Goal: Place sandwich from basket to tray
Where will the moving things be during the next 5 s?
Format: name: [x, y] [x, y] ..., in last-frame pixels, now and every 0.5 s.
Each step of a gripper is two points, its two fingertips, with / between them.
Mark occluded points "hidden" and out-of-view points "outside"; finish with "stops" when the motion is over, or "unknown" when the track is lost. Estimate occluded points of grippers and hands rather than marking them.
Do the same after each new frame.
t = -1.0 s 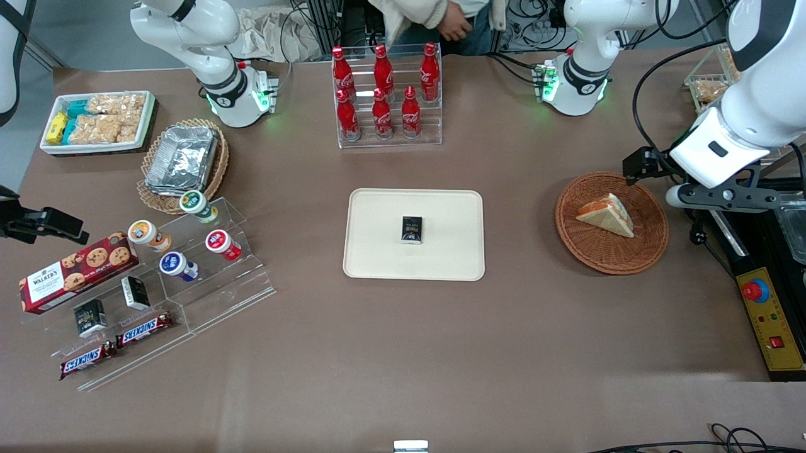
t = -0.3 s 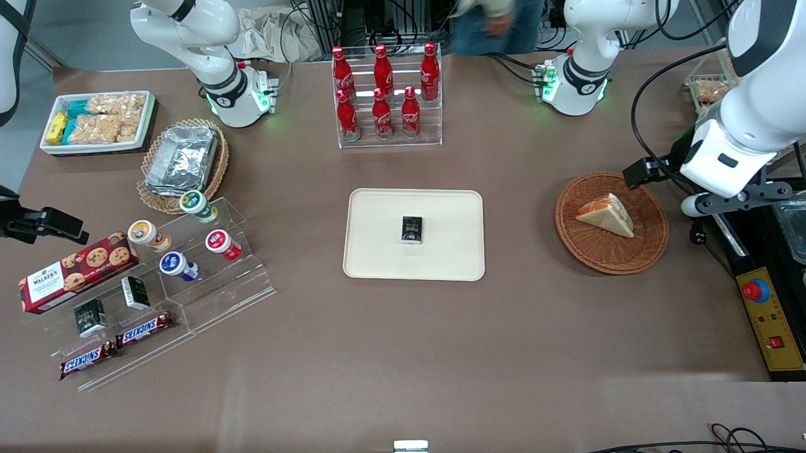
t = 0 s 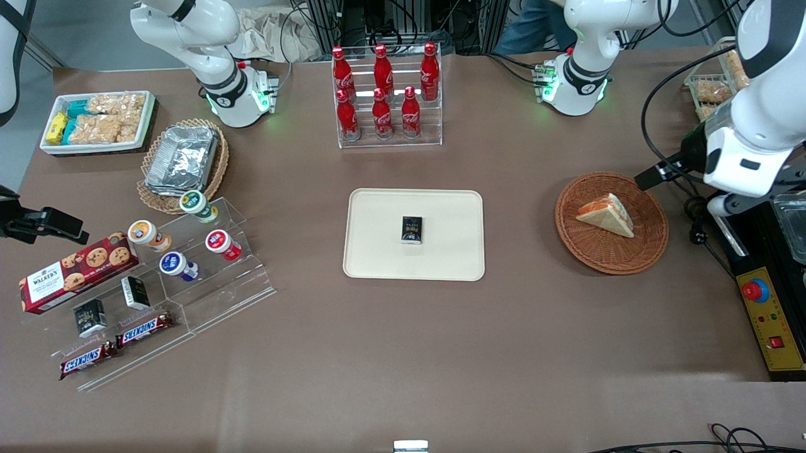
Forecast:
triangular sandwich: [607, 216] [607, 216] [607, 216] [607, 216] [607, 216] [607, 216] [607, 216] [619, 209] [597, 189] [531, 191] [477, 211]
gripper: [640, 187]/[683, 167] [652, 183]/[675, 148] [644, 190]/[662, 153] [628, 210]/[642, 174] [616, 216]/[627, 183] [607, 218]/[617, 187] [602, 218]/[607, 203] [624, 199]/[628, 192] [605, 174]/[613, 169] [529, 170]/[538, 169] [474, 188]/[482, 188]

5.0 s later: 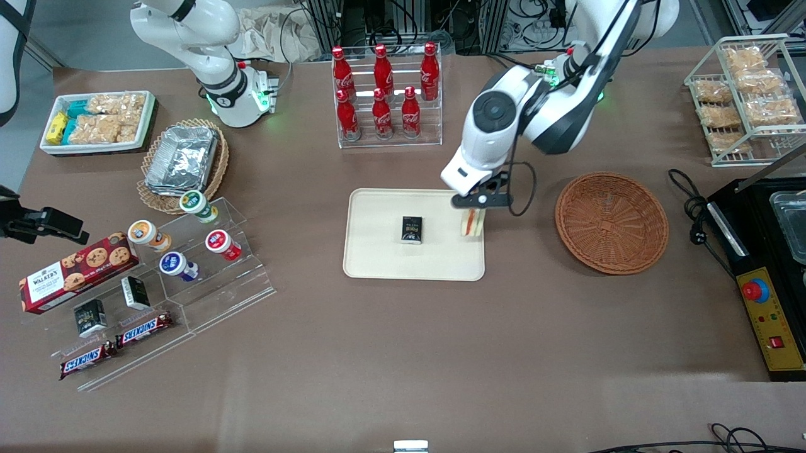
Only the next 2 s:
gripper: [471, 192]/[479, 192] [468, 213]/[475, 213] [462, 213]/[481, 213] [459, 209]/[494, 203] [517, 199]/[562, 193]

